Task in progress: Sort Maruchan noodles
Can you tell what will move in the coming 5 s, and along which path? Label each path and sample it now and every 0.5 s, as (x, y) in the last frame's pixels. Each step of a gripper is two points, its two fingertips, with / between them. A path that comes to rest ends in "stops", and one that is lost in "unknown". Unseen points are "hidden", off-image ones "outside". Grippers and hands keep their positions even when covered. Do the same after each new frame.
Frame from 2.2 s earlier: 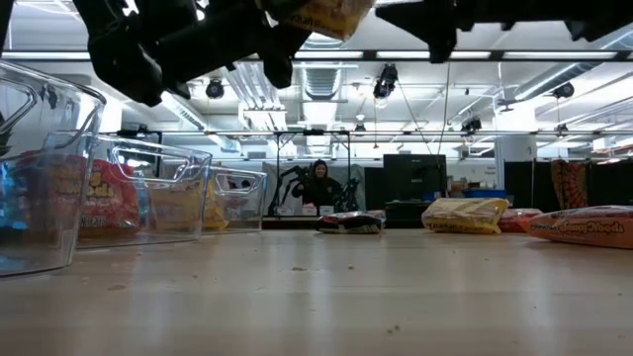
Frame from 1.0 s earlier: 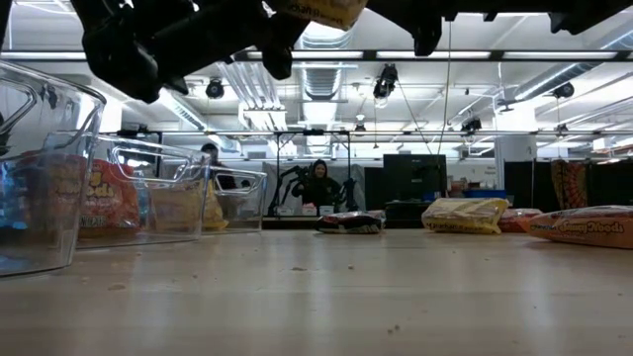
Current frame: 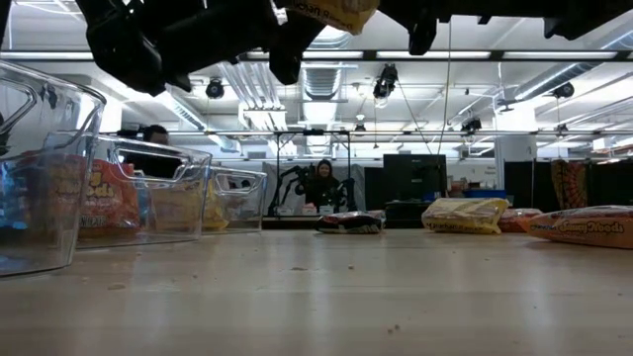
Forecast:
yellow Maruchan ramen packet: (330, 0) (357, 25) (375, 89) (363, 127) (327, 120) (319, 112) (321, 117) (315, 119) (283, 124) (239, 133) (214, 151)
left gripper: (322, 0)/(334, 12) (325, 27)/(324, 58) (325, 50)/(327, 75) (333, 73)/(332, 92) (336, 95)/(321, 102) (329, 121)/(318, 117) (328, 125)/(318, 121) (320, 124)/(312, 121) (288, 126)/(280, 124) (244, 134)/(236, 133) (218, 153)/(210, 151)
right gripper: (354, 0)/(356, 0) (380, 20)/(383, 24) (396, 81)/(401, 81) (382, 120)/(389, 116) (348, 113)/(355, 111) (350, 104)/(357, 103) (387, 109)/(394, 109) (434, 134)/(441, 135) (481, 174)/(489, 176) (501, 203)/(509, 205) (501, 210)/(509, 213)

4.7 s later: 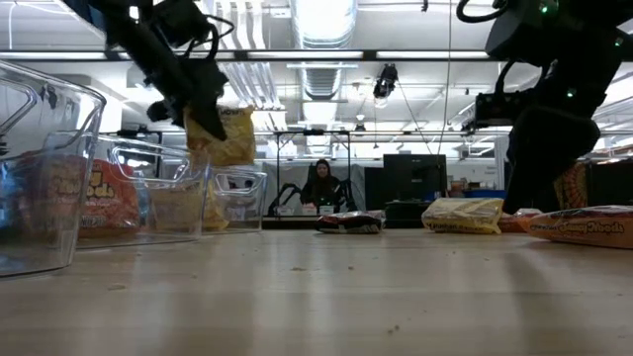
yellow Maruchan ramen packet: (222, 136) (209, 161) (195, 186) (192, 192) (191, 194) (189, 195) (185, 196) (181, 196) (179, 198) (176, 201) (174, 204)
clear plastic bin with yellow packets: (208, 199) (205, 199) (202, 199) (201, 199) (200, 199) (200, 199) (198, 199) stops
left gripper: (226, 137)/(219, 136) (212, 163)/(204, 161) (197, 189)/(189, 186) (194, 195)/(186, 192) (194, 196)/(185, 193) (193, 197)/(184, 194) (192, 196)/(179, 194) (189, 194)/(172, 192) (185, 193)/(167, 191) (182, 191)/(164, 187) (198, 176)/(182, 174)

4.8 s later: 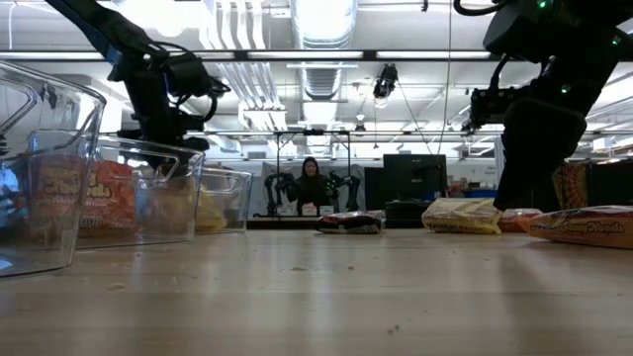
left gripper: (180, 188)/(163, 184) (234, 151)/(220, 153) (290, 124)/(276, 132) (330, 132)/(315, 143) (339, 131)/(324, 143) (345, 132)/(330, 143) (355, 135)/(339, 147) stops
right gripper: (494, 206)/(501, 211) (494, 206)/(501, 211) (494, 206)/(501, 211) (489, 203)/(498, 209) (483, 198)/(493, 207) (479, 196)/(491, 207) (476, 195)/(490, 207) (487, 200)/(504, 214) (514, 205)/(531, 216) (561, 212)/(579, 222) (609, 219)/(627, 229)

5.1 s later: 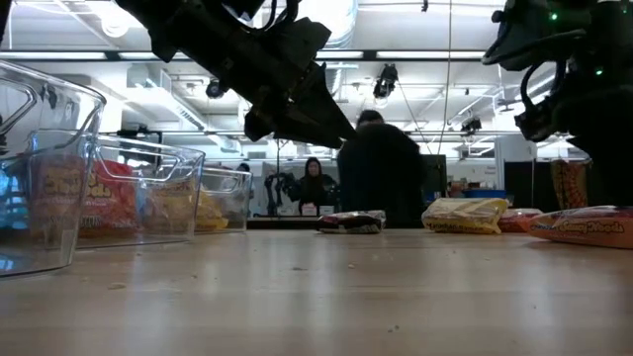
red-orange Maruchan noodle packet: (590, 226) (542, 228) (504, 228) (504, 228) (504, 228) (502, 228) (485, 226) (480, 226) stops
left gripper: (357, 136)/(341, 147) (360, 132)/(345, 143) (377, 133)/(361, 147) (420, 158)/(404, 181) (423, 180)/(407, 204) (426, 190)/(411, 215) (420, 207)/(402, 224) (405, 209)/(386, 225) (405, 209)/(386, 225) (414, 209)/(395, 228) (433, 207)/(417, 232)
right gripper: (615, 220)/(631, 229) (552, 193)/(567, 192) (520, 178)/(533, 170) (572, 206)/(590, 209) (560, 218)/(587, 230) (539, 215)/(574, 231) (516, 218)/(554, 232) (510, 220)/(547, 234) (505, 221)/(542, 235) stops

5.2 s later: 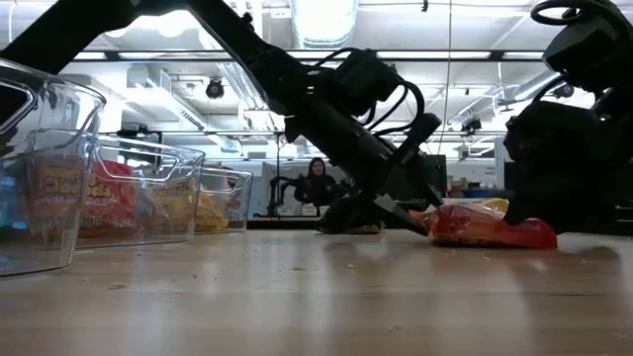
red-orange Maruchan noodle packet: (480, 225) (480, 226) (480, 226) (479, 226) (473, 225) (445, 226) (442, 228) (433, 228) (419, 227) (408, 226) (401, 226)
left gripper: (443, 207)/(429, 234) (434, 207)/(422, 229) (426, 207)/(414, 224) (417, 207)/(408, 221) (414, 207)/(405, 221) (413, 206)/(404, 221) (428, 209)/(418, 218) (428, 211)/(418, 217) (413, 212)/(404, 217) (402, 211)/(394, 216) (394, 211)/(386, 215)
right gripper: (506, 223)/(541, 237) (507, 223)/(541, 237) (507, 223)/(542, 237) (511, 222)/(543, 237) (529, 217)/(539, 227) (497, 206)/(509, 230) (500, 219)/(514, 240) (505, 227)/(518, 247) (495, 211)/(507, 233) (477, 195)/(492, 221) (465, 196)/(487, 223)

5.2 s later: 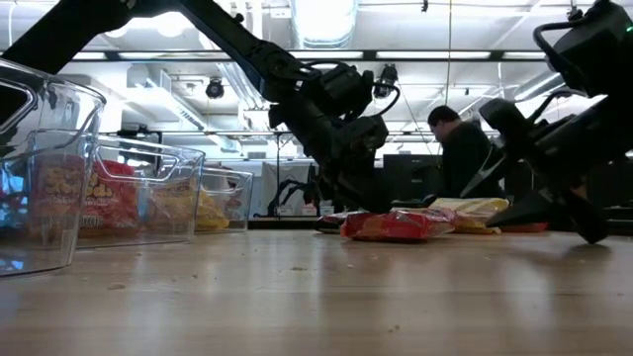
red-orange Maruchan noodle packet: (398, 225) (401, 225) (402, 225) (402, 225) (405, 225) (408, 225) (405, 225) (372, 221) (367, 218) (372, 216) (375, 218)
left gripper: (391, 211)/(383, 215) (395, 211)/(386, 215) (398, 210)/(389, 215) (398, 210)/(389, 215) (397, 210)/(388, 215) (396, 210)/(385, 215) (390, 210)/(379, 215) (371, 204)/(359, 209) (357, 182)/(347, 188) (350, 156)/(346, 165) (346, 158)/(343, 170)
right gripper: (460, 196)/(486, 224) (451, 210)/(476, 231) (435, 213)/(457, 235) (419, 209)/(442, 232) (414, 209)/(438, 231) (410, 209)/(434, 228) (408, 208)/(430, 225) (405, 200)/(416, 216) (394, 195)/(406, 203) (392, 195)/(401, 201) (390, 198)/(399, 202)

